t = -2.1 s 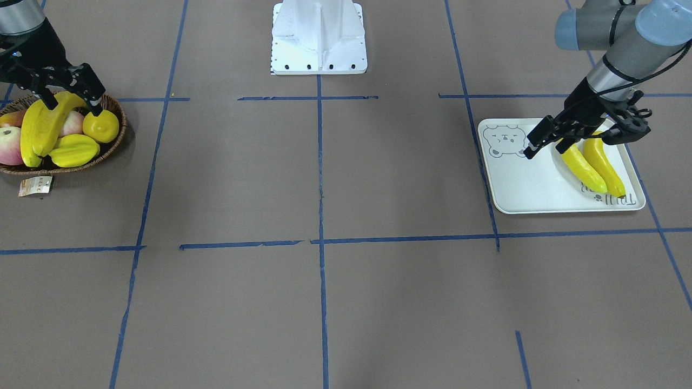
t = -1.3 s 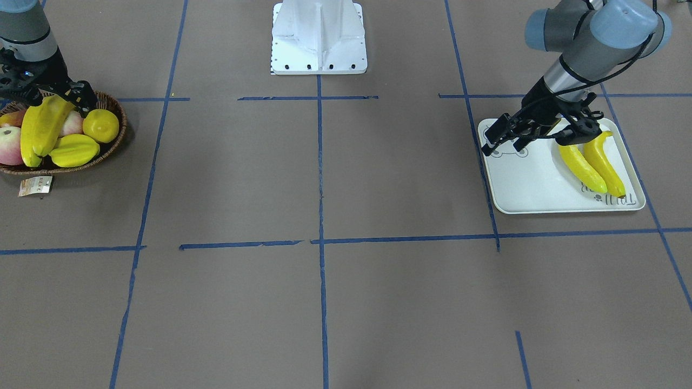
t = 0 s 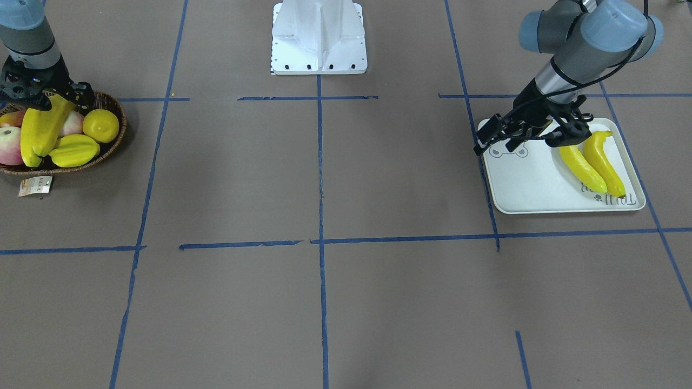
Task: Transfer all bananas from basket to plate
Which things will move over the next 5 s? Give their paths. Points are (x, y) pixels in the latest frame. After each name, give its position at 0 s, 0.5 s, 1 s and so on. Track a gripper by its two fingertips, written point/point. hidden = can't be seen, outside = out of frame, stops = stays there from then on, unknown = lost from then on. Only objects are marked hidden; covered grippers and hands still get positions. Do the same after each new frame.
yellow banana: (50, 121) (45, 117) (56, 114) (101, 112) (146, 111) (207, 103) (272, 94) (321, 87) (326, 85) (343, 94) (371, 112)
robot's left gripper: (506, 150)/(477, 153) (501, 150)/(472, 153) (494, 150)/(465, 152) (489, 150)/(459, 152) (460, 148)/(429, 146) (403, 124)/(373, 113) (364, 103)/(334, 87) (334, 94)/(304, 77) (325, 93)/(301, 81) (319, 93)/(308, 87) (326, 103)/(315, 99)
robot's right gripper: (84, 111)/(43, 101) (76, 107)/(58, 103) (59, 94)/(40, 90) (62, 82)/(42, 83) (147, 90)/(129, 97) (256, 74)/(239, 82) (309, 71)/(293, 80) (328, 63)/(312, 73) (330, 60)/(315, 70) (332, 57)/(312, 71) (335, 44)/(299, 68)

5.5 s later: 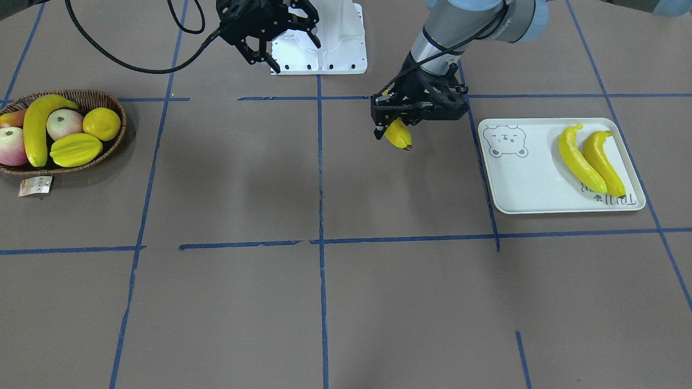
yellow banana: (397, 129) (482, 139) (526, 146) (544, 152) (561, 158) stops
robot's left gripper: (386, 135)/(374, 135) (481, 145)/(468, 147) (536, 155)/(522, 158) (559, 166)/(546, 170) (575, 165)/(550, 174) (588, 163)/(552, 176) (557, 157)/(521, 168) (518, 152)/(483, 163) (506, 148)/(471, 158) stops
robot's right gripper: (318, 47)/(282, 70) (297, 65)/(259, 85) (287, 73)/(248, 92) (286, 75)/(248, 93) (280, 79)/(241, 96) (238, 96)/(198, 107) (152, 91)/(111, 93) (82, 95)/(44, 97) (47, 100)/(14, 101) (45, 104)/(11, 103) (53, 102)/(19, 102)

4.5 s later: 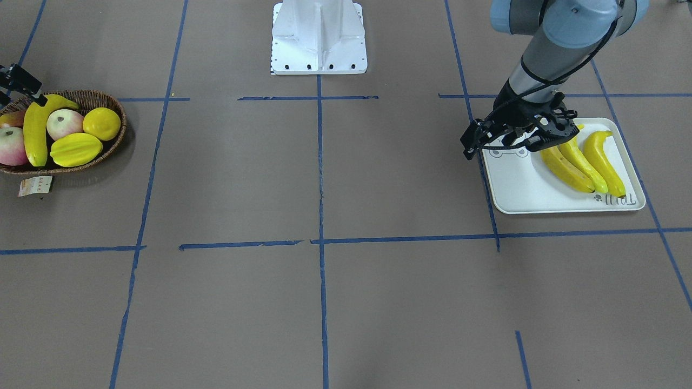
yellow banana: (39, 126) (39, 126) (39, 127) (38, 127) (37, 127) (34, 126) (29, 124) (77, 142) (150, 143) (234, 136) (306, 129)
robot's left gripper: (503, 146)/(468, 156) (503, 146)/(468, 156) (502, 145)/(467, 155) (502, 145)/(467, 155) (503, 145)/(468, 155) (503, 145)/(468, 155) (502, 145)/(467, 155) (497, 146)/(462, 156) (468, 148)/(431, 152) (416, 155)/(383, 148) (370, 146)/(342, 134)
robot's right gripper: (45, 104)/(11, 103) (53, 102)/(19, 102) (57, 100)/(24, 100) (59, 101)/(27, 101) (56, 106)/(42, 106) (54, 104)/(41, 105) (48, 101)/(35, 102) (80, 117)/(67, 122) (192, 124)/(176, 131) (272, 112)/(257, 118) (307, 101)/(291, 109)

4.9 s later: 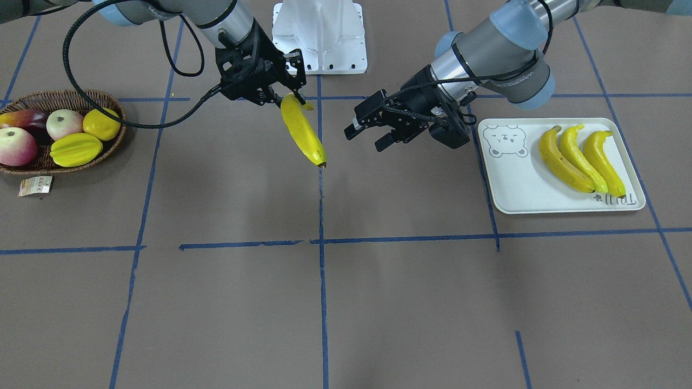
yellow banana: (303, 130) (322, 127) (326, 126) (328, 127) (336, 129) (411, 141) (486, 152) (525, 161) (530, 164) stops
robot's left gripper: (377, 148)/(349, 136) (345, 138)/(317, 125) (330, 133)/(303, 121) (320, 132)/(310, 128) (325, 137)/(315, 134) (390, 170)/(379, 171) (490, 170)/(479, 172) (528, 163)/(517, 166) (538, 160)/(519, 166) (567, 155)/(532, 162) (660, 156)/(615, 158)
robot's right gripper: (302, 102)/(286, 110) (321, 99)/(305, 107) (323, 97)/(308, 105) (325, 95)/(305, 106) (331, 82)/(293, 101) (304, 87)/(263, 106) (259, 117)/(217, 129) (241, 129)/(198, 138) (227, 137)/(183, 144) (145, 162)/(91, 169) outside

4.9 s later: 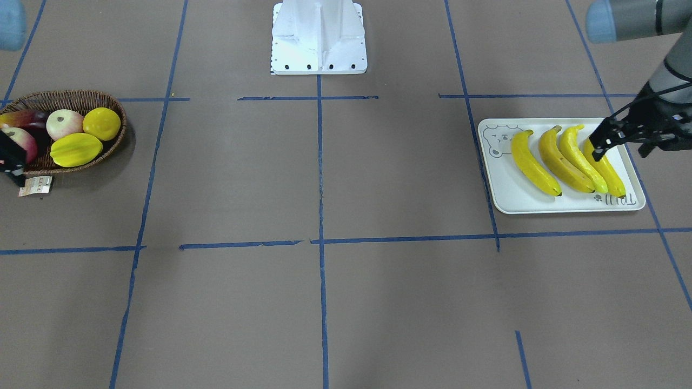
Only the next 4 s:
robot's left gripper: (639, 155)/(596, 158) outside outside stops
robot's right gripper: (20, 183)/outside outside outside outside outside outside outside stops

